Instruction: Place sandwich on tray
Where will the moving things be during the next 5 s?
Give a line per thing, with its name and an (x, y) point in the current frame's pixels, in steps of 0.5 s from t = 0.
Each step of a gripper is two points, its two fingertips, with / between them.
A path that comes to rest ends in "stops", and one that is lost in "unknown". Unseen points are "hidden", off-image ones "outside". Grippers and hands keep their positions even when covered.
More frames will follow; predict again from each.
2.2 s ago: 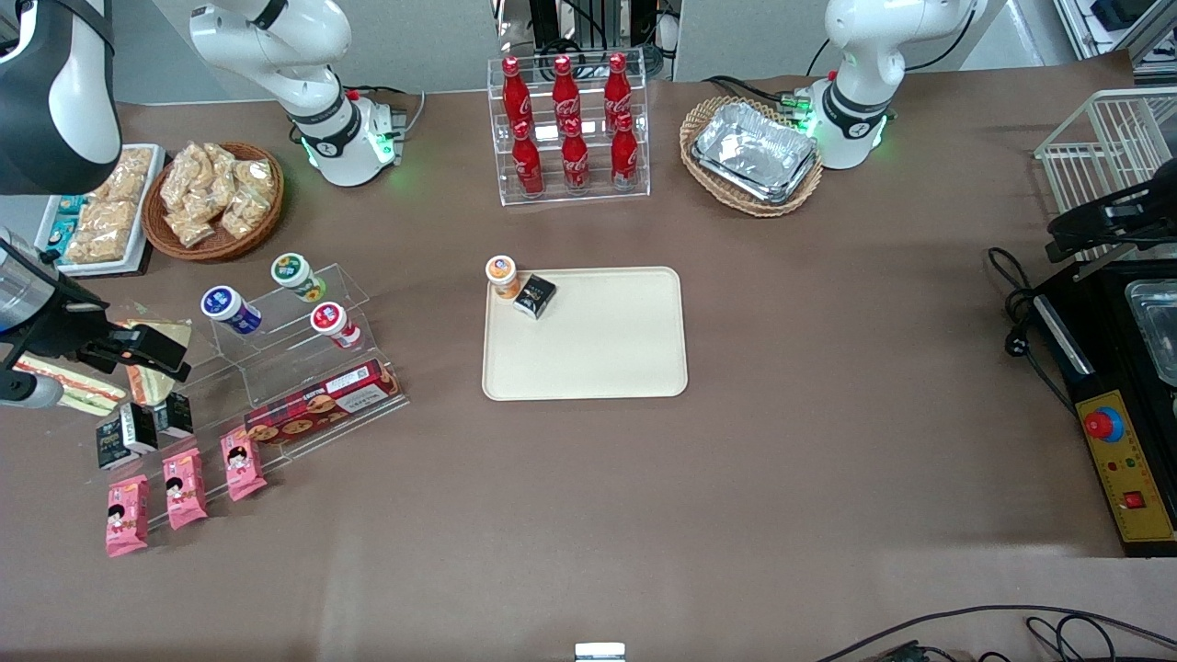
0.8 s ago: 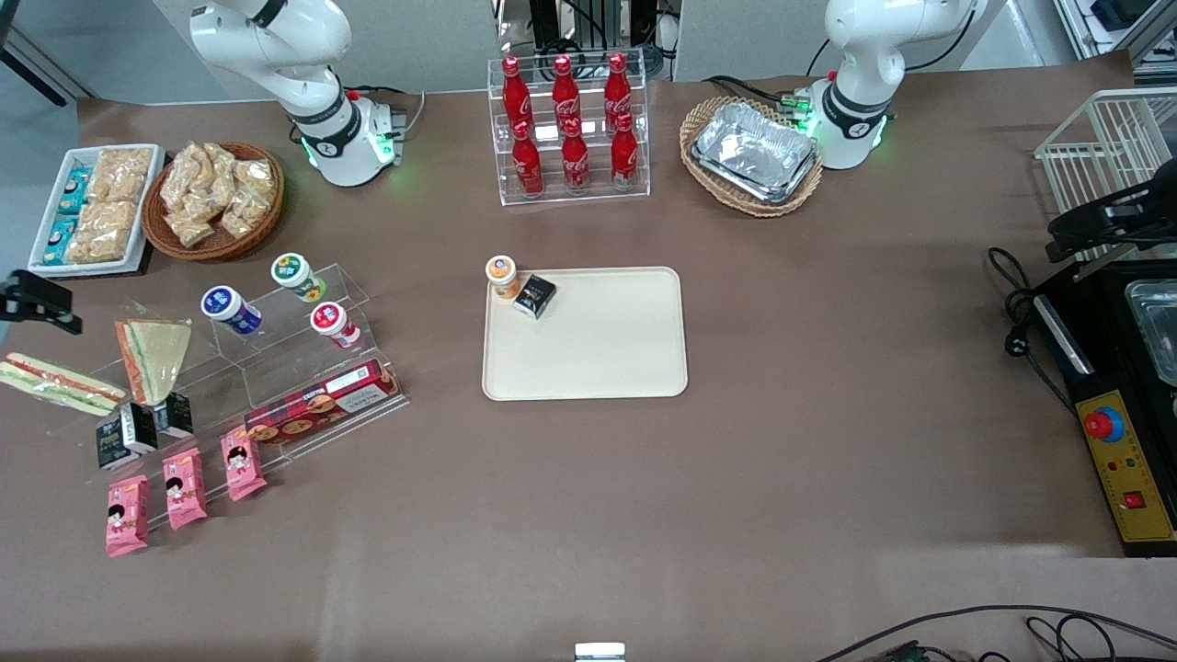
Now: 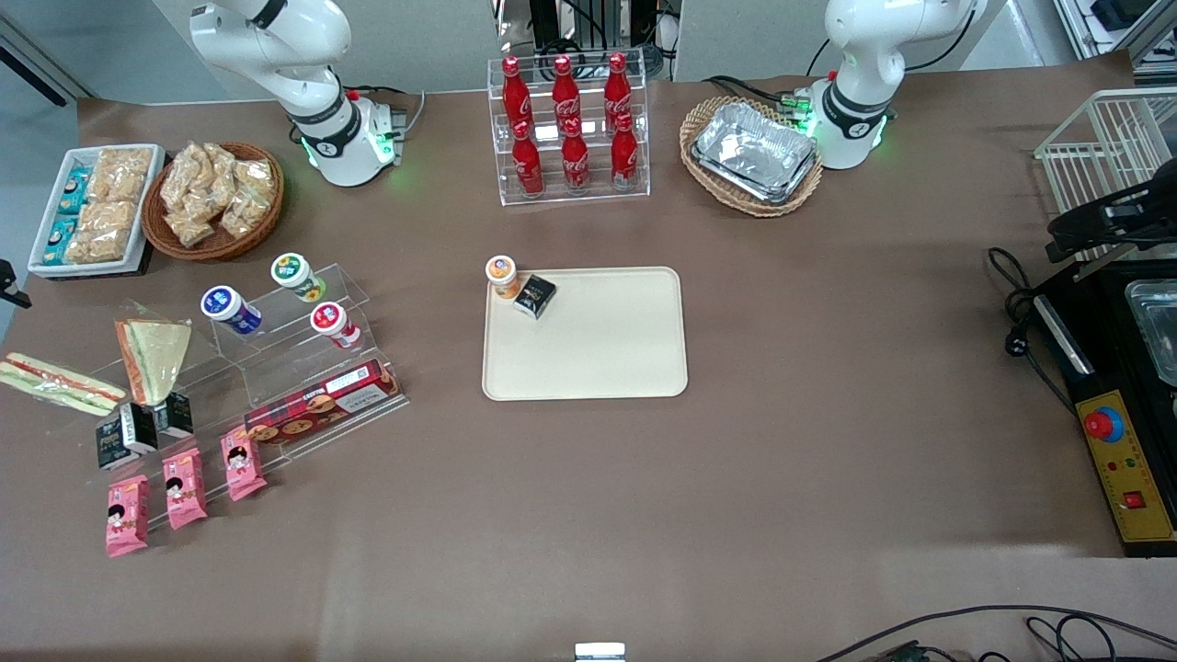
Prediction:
wrapped triangular sandwich: (62, 384) (62, 384) (62, 384) (62, 384) (62, 384) (62, 384) (62, 384) (62, 388) (42, 401) (19, 406) (83, 401)
gripper: outside/(27, 304) outside/(40, 314) outside/(43, 331) outside/(45, 349) outside/(44, 357) outside/(45, 364) (27, 409)/(72, 365) (47, 402)/(77, 376) (32, 407)/(56, 390) outside/(0, 386) (46, 392)/(61, 385)

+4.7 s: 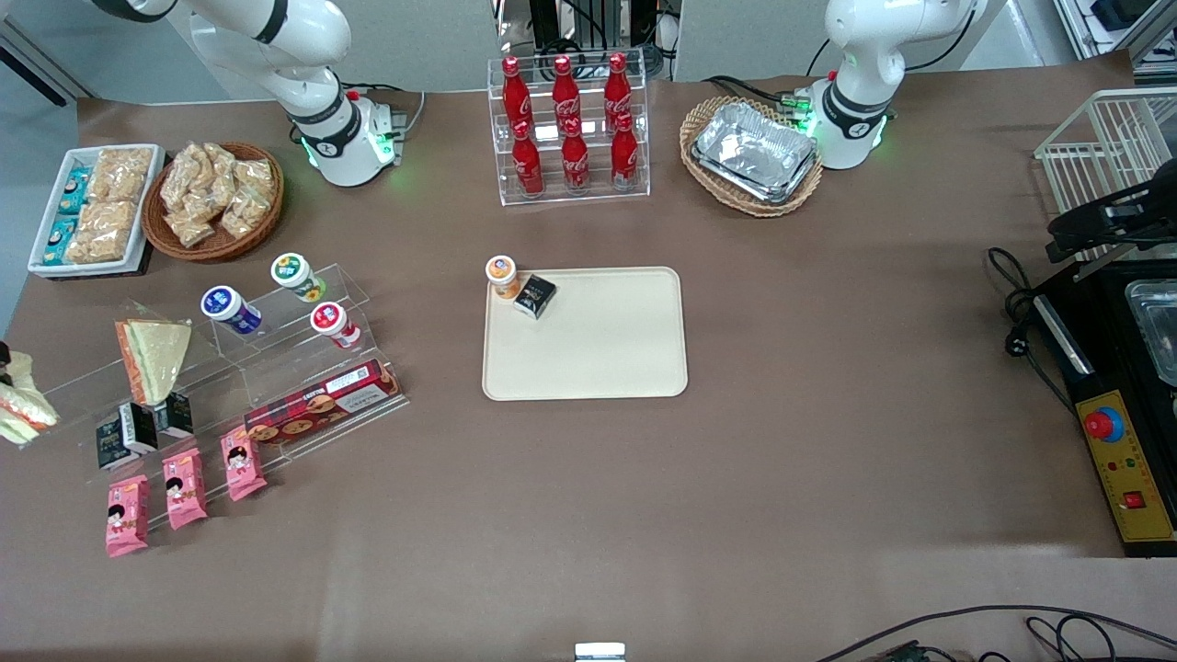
wrapped triangular sandwich: (13, 405) (149, 398) (293, 382) (414, 373) (495, 383) (546, 380) (563, 367) (572, 361) stops
gripper: outside/(16, 383) (111, 393)/(127, 388) (304, 366)/(319, 369) (425, 361)/(437, 369) (519, 380)/(527, 391) (558, 376)/(562, 387) (569, 357)/(571, 368) (581, 358)/(581, 368) (586, 356)/(586, 366) (586, 342)/(587, 380) (588, 343)/(588, 385)

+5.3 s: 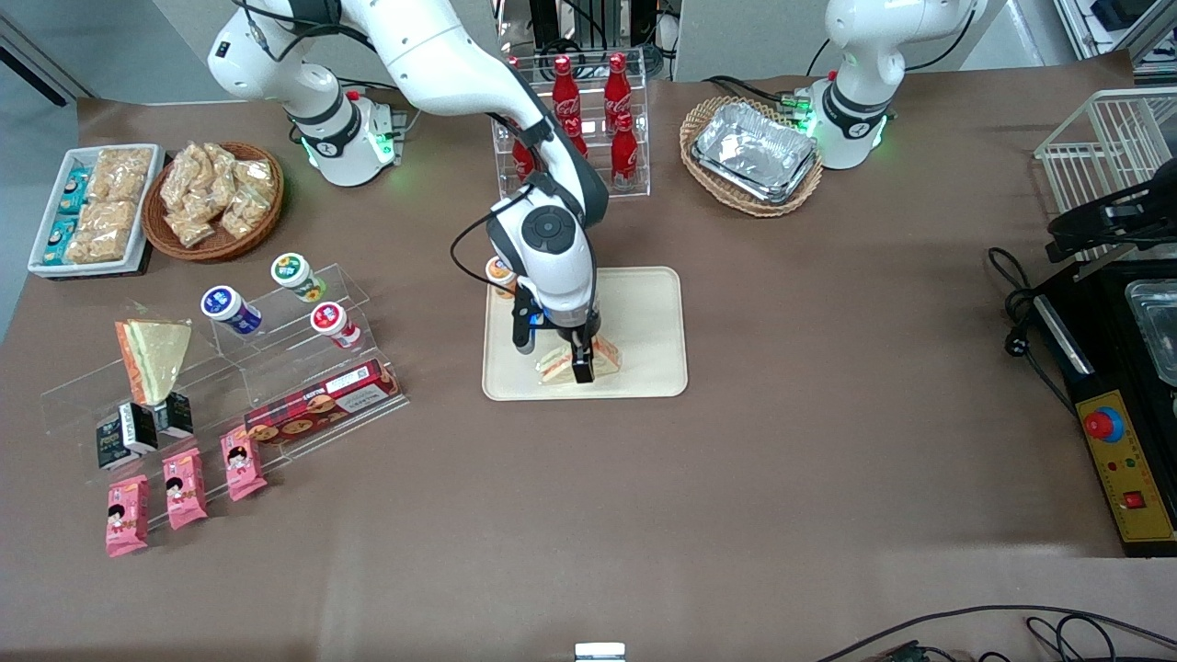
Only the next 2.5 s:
gripper: (590, 337)/(590, 381) (589, 315)/(593, 361) (515, 286)/(533, 340) (396, 276)/(449, 305) (284, 305)/(353, 313) (149, 352)/(218, 358)

